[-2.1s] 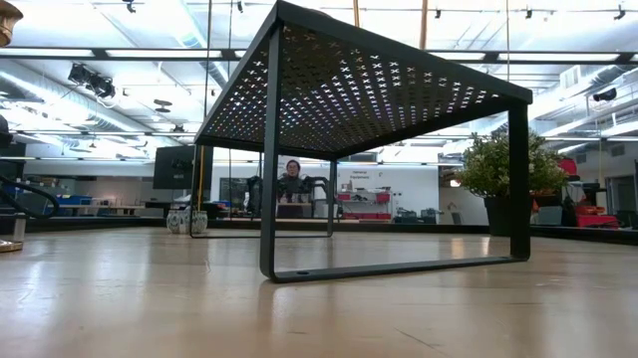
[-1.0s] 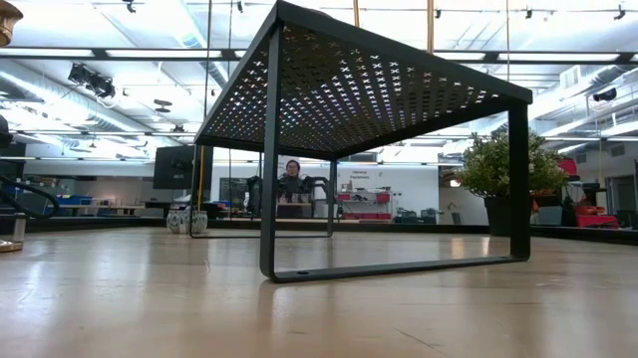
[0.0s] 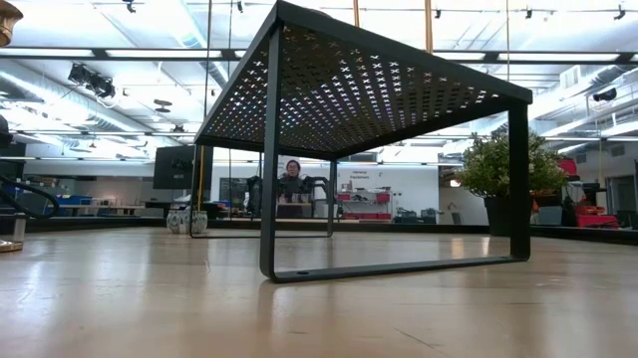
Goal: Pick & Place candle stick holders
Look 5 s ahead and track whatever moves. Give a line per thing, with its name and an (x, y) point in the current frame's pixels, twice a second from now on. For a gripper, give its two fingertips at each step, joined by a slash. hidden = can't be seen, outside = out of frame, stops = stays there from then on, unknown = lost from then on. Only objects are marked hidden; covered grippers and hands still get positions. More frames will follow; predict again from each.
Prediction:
robot's right gripper: outside outside outside outside outside outside outside outside outside outside/(437, 3) (442, 8)/(419, 39)

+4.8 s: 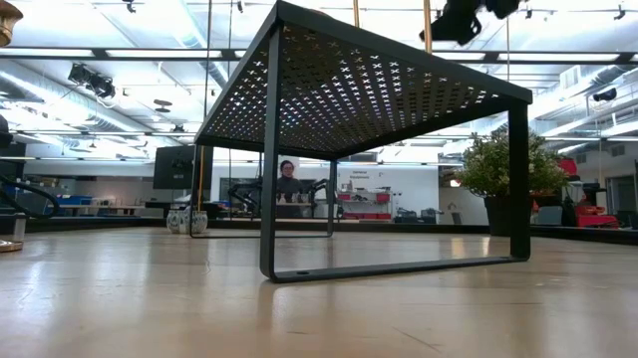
robot's right gripper: (450, 3)/(426, 34) (438, 7)/(417, 40) (458, 18)/(436, 51) (479, 44)/(463, 62) (486, 68)/(480, 74) (499, 81)/(499, 81) (510, 79)/(510, 79) (517, 73)/(517, 73) stops

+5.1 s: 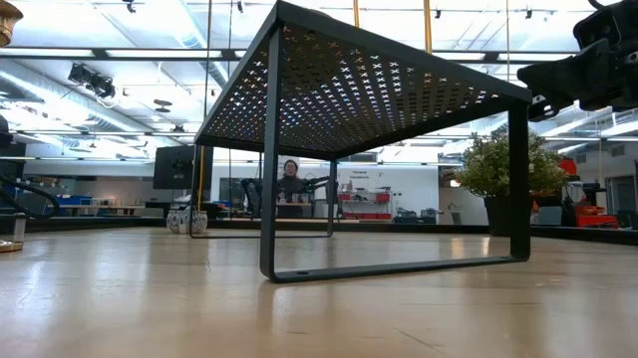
robot's left gripper: outside outside outside outside outside outside outside outside (123, 26)/outside (116, 41)/outside (106, 43)/outside

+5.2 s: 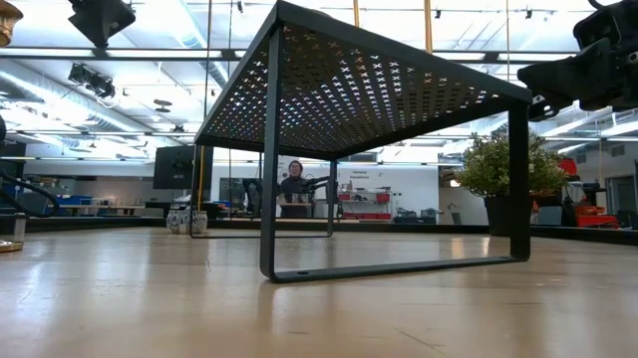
robot's left gripper: (101, 41)/outside (72, 19)/outside (40, 24)/outside (57, 44)/outside (50, 57)/outside (44, 64)/outside (34, 59)/outside (9, 56)/outside outside stops

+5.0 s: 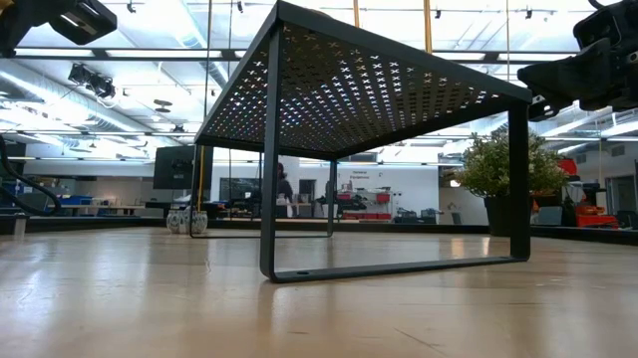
brass candlestick holder: (0, 119) (13, 80) (29, 42) (87, 26) (155, 16) (210, 9) (246, 4) hidden hidden hidden hidden
robot's left gripper: outside (38, 5)/outside outside outside outside outside outside (276, 8)/outside (284, 11)/(283, 1) (310, 5)/outside (329, 14)/(328, 4)

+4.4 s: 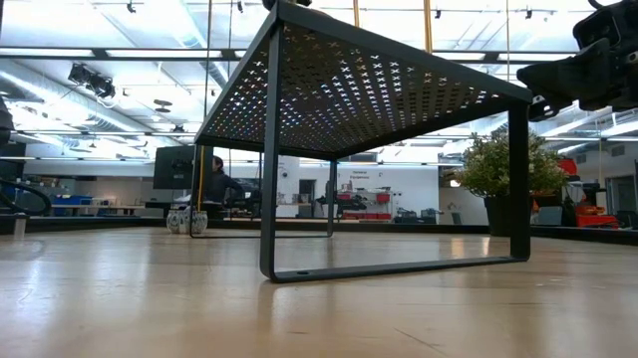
robot's left gripper: (308, 2)/outside (325, 13)/(325, 2) (339, 23)/(339, 12) (342, 19)/(342, 8) (342, 21)/(342, 11) (337, 18)/outside (303, 16)/outside (262, 38)/(259, 20) (247, 46)/(244, 27) stops

